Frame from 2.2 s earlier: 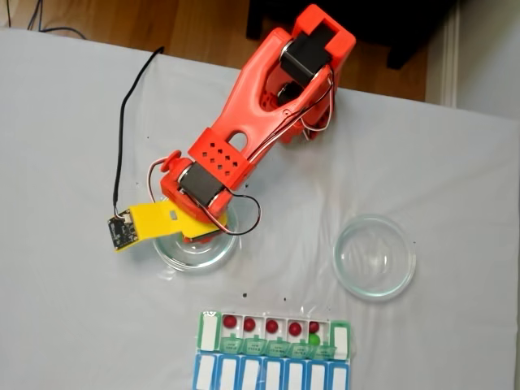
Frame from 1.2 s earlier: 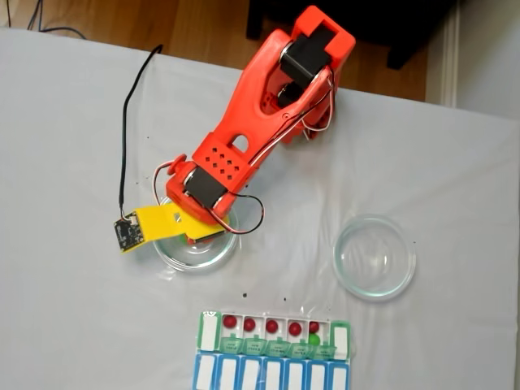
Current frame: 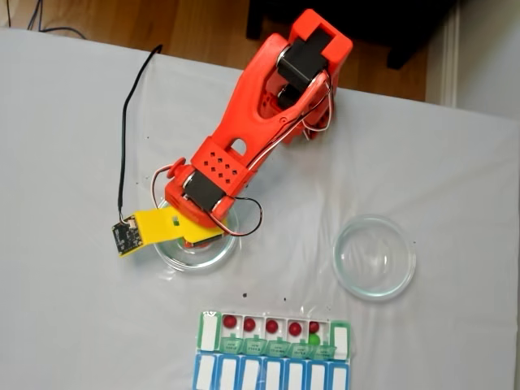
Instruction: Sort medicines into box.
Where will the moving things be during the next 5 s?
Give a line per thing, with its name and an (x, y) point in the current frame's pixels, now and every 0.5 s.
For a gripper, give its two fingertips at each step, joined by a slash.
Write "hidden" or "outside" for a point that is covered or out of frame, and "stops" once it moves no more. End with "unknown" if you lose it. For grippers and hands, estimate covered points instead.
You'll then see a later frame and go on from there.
red robot gripper: (197, 238)/(194, 226) (200, 238)/(197, 226) (200, 247)/(197, 232) (201, 253)/(197, 235) (201, 255)/(198, 235) (201, 258)/(199, 233) (195, 261)/(193, 234) (188, 262)/(188, 235) (189, 259)/(188, 234) (186, 259)/(186, 235) (184, 257)/(185, 236)

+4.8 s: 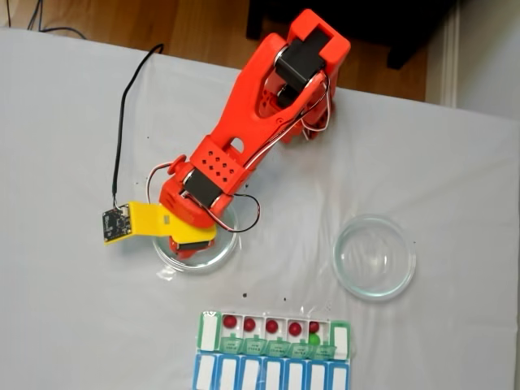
red robot gripper: (184, 258)/(185, 236) (184, 256)/(185, 236) (195, 261)/(196, 241) (226, 273)/(228, 253) (277, 297)/(279, 279) (305, 306)/(305, 291) (323, 312)/(322, 298) (324, 323)/(323, 309) (321, 338)/(321, 322) (320, 351)/(320, 330) (319, 353)/(319, 323)

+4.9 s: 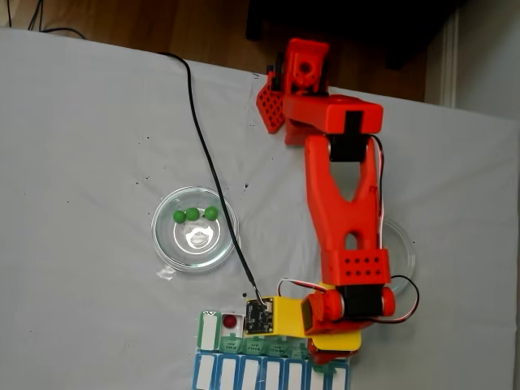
red robot gripper: (319, 363)/(320, 330) (316, 311)/(316, 294) (279, 256)/(281, 241) (233, 242)/(235, 227) (204, 234)/(206, 220) (198, 227)/(201, 214) (197, 223)/(200, 210) stops

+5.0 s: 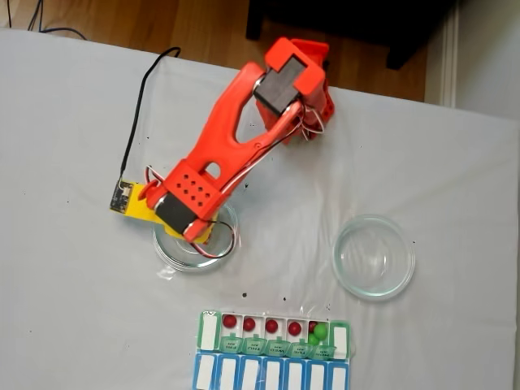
red robot gripper: (197, 219)/(199, 206) (197, 219)/(197, 206) (196, 221)/(196, 206) (197, 224)/(195, 206) (198, 227)/(194, 206) (197, 229)/(192, 205) (197, 231)/(192, 204) (201, 230)/(196, 204) (205, 229)/(200, 205) stops

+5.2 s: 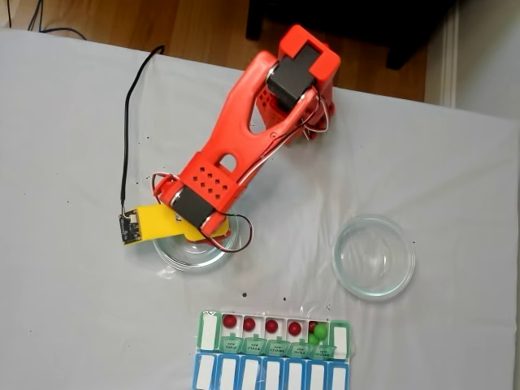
red robot gripper: (209, 227)/(205, 206) (207, 227)/(203, 206) (208, 225)/(204, 206) (209, 224)/(206, 206) (211, 222)/(208, 206) (212, 220)/(209, 204) (213, 219)/(210, 204) (210, 220)/(208, 205) (192, 232)/(193, 218) (208, 271)/(210, 256) (250, 292)/(252, 277)

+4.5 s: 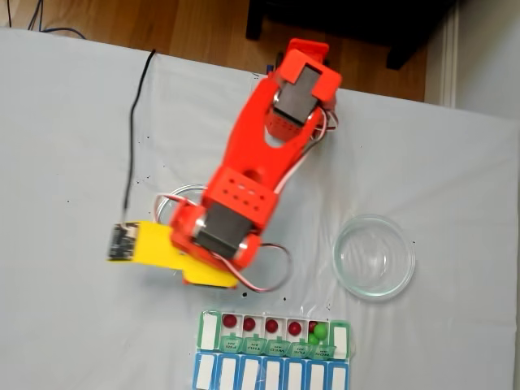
red robot gripper: (208, 271)/(210, 256) (250, 292)/(252, 277) (264, 300)/(265, 286) (270, 311)/(271, 296) (279, 322)/(279, 307) (279, 333)/(279, 318) (279, 343)/(279, 327) (279, 348)/(279, 327) (279, 344)/(279, 323) (274, 328)/(275, 311) (271, 315)/(271, 299)

